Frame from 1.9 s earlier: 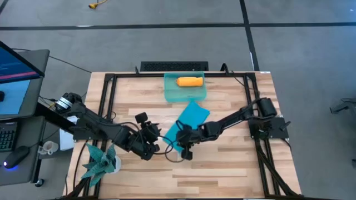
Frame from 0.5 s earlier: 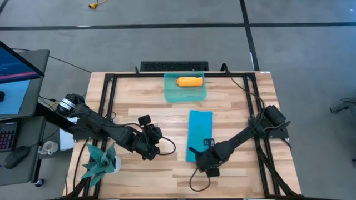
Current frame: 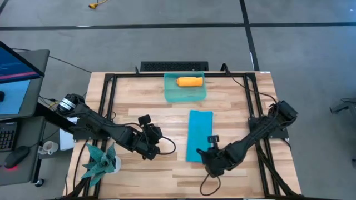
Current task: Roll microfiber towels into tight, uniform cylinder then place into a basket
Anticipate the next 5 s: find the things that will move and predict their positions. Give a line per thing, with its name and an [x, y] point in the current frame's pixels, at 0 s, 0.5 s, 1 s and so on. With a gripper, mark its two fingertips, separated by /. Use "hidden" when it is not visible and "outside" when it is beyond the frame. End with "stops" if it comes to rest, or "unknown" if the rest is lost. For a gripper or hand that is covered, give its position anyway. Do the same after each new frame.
blue microfiber towel: [200, 137] [200, 137] [200, 137] [200, 137] [200, 137] [200, 137] [199, 136] [198, 136] [197, 134] [194, 136] [190, 141]
robot's left gripper: [160, 127]/[162, 132] [162, 127]/[164, 134] [179, 142]/[177, 151] [189, 149]/[186, 157] [190, 156]/[186, 163] [192, 155]/[188, 162] [191, 154]/[188, 161] [190, 155]/[189, 158] [188, 154]/[188, 154] [184, 153]/[184, 153] [177, 152]/[177, 152]
robot's right gripper: [207, 155]/[207, 154] [215, 146]/[215, 145] [208, 152]/[208, 151] [206, 156]/[206, 153] [209, 162]/[208, 156] [210, 166]/[209, 159] [209, 165]/[207, 159] [206, 160]/[206, 156] [205, 157]/[205, 156] [202, 159]/[202, 159] [197, 164]/[197, 164]

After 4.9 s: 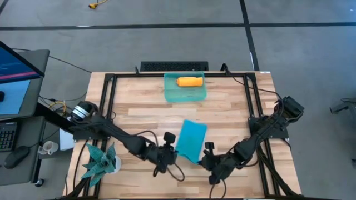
robot's left gripper: [179, 152]/[179, 152] [176, 146]/[176, 146] [179, 129]/[179, 129] [184, 125]/[184, 125] [185, 126]/[185, 127] [184, 126]/[184, 129] [185, 129]/[186, 132] [185, 132]/[185, 136] [184, 132]/[184, 136] [185, 136]/[185, 140] [184, 138]/[183, 142]
robot's right gripper: [197, 164]/[197, 164] [194, 158]/[194, 158] [196, 141]/[196, 141] [201, 135]/[202, 135] [203, 131]/[203, 131] [203, 131]/[203, 131] [203, 131]/[203, 131] [202, 133]/[204, 130] [203, 135]/[206, 130] [200, 144]/[201, 139] [194, 148]/[194, 144]

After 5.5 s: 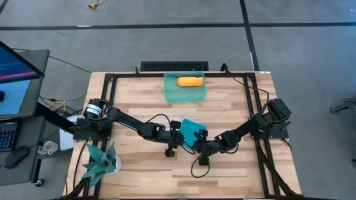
blue microfiber towel: [191, 135] [191, 135] [191, 135] [191, 136] [190, 139] [190, 142] [190, 142] [190, 140] [190, 139] stops
robot's left gripper: [183, 138]/[183, 142] [182, 139]/[181, 143] [181, 141]/[180, 144] [178, 142]/[177, 145] [175, 150]/[175, 153] [184, 146]/[183, 149] [183, 138]/[182, 142] [182, 140]/[182, 144] [181, 140]/[181, 144] [181, 135]/[182, 139] [180, 137]/[180, 140]
robot's right gripper: [193, 149]/[193, 149] [193, 150]/[193, 149] [193, 150]/[193, 149] [194, 150]/[194, 149] [196, 154]/[196, 153] [195, 153]/[195, 152] [195, 145]/[195, 145] [197, 143]/[197, 142] [201, 136]/[201, 136] [201, 134]/[202, 133] [203, 138]/[203, 137]

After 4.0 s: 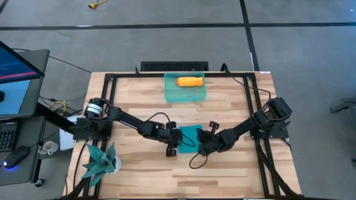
robot's left gripper: [181, 140]/[181, 144] [181, 135]/[182, 139] [180, 137]/[180, 140] [178, 145]/[178, 149] [179, 148]/[179, 152] [182, 153]/[181, 157] [184, 152]/[182, 159] [184, 149]/[182, 156] [186, 147]/[184, 154] [185, 143]/[183, 150] [184, 142]/[183, 148]
robot's right gripper: [201, 136]/[201, 136] [201, 134]/[202, 133] [203, 138]/[203, 137] [214, 134]/[214, 133] [208, 139]/[208, 138] [206, 142]/[206, 140] [207, 145]/[207, 142] [210, 150]/[210, 147] [204, 151]/[204, 147] [202, 152]/[203, 147] [203, 151]/[203, 144]

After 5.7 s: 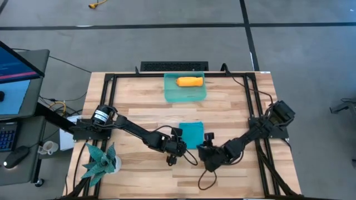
blue microfiber towel: [191, 136] [190, 139] [189, 142] [189, 146] [188, 145] [188, 145] [187, 143] [188, 143] [186, 143] stops
robot's left gripper: [183, 143]/[182, 147] [182, 143]/[182, 147] [181, 147]/[181, 151] [178, 153]/[177, 158] [178, 151]/[177, 156] [183, 146]/[182, 150] [181, 148]/[180, 152] [182, 145]/[182, 149] [181, 146]/[180, 151] [182, 151]/[181, 156] [190, 150]/[189, 154]
robot's right gripper: [199, 152]/[199, 145] [201, 148]/[201, 142] [200, 147]/[200, 146] [199, 157]/[199, 156] [196, 158]/[196, 158] [196, 157]/[196, 156] [196, 156]/[196, 156] [197, 154]/[197, 154] [197, 153]/[197, 153] [197, 154]/[197, 154] [197, 156]/[197, 156]

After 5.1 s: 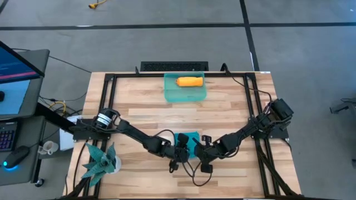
blue microfiber towel: [186, 146] [183, 147] [180, 148] [179, 147] [180, 145] stops
robot's left gripper: [190, 150]/[189, 154] [189, 151]/[188, 155] [189, 151]/[188, 156] [188, 151]/[187, 155] [188, 145]/[187, 150] [190, 143]/[189, 147] [189, 143]/[188, 148] stops
robot's right gripper: [197, 156]/[197, 156] [196, 151]/[196, 151] [194, 145]/[194, 144] [193, 144]/[193, 144] [193, 145]/[193, 145] [194, 147]/[194, 147] [193, 147]/[193, 146] [191, 142]/[191, 142] [190, 138]/[190, 138] [189, 136]/[189, 136] [188, 137]/[188, 136]

